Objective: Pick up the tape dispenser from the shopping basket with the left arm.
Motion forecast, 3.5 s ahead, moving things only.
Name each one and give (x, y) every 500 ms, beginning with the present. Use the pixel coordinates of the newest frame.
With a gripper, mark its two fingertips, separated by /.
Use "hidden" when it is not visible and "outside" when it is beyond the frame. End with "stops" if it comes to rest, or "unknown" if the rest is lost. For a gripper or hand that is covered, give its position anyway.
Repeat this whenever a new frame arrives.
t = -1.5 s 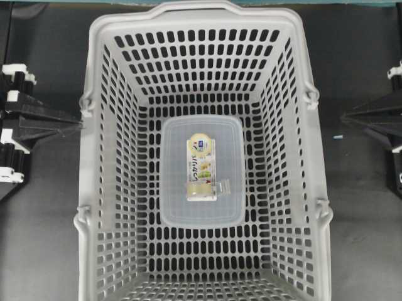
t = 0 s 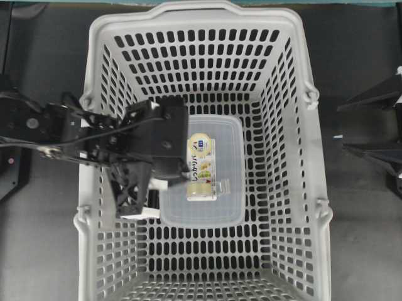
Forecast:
clear tape dispenser with yellowish roll: (208, 188) (208, 188) (208, 188) (212, 171) (215, 161) stops
left gripper: (161, 128)/(160, 201) (196, 139)/(199, 204) (199, 164)/(199, 194) (199, 154)/(200, 181) (200, 147)/(201, 173) stops

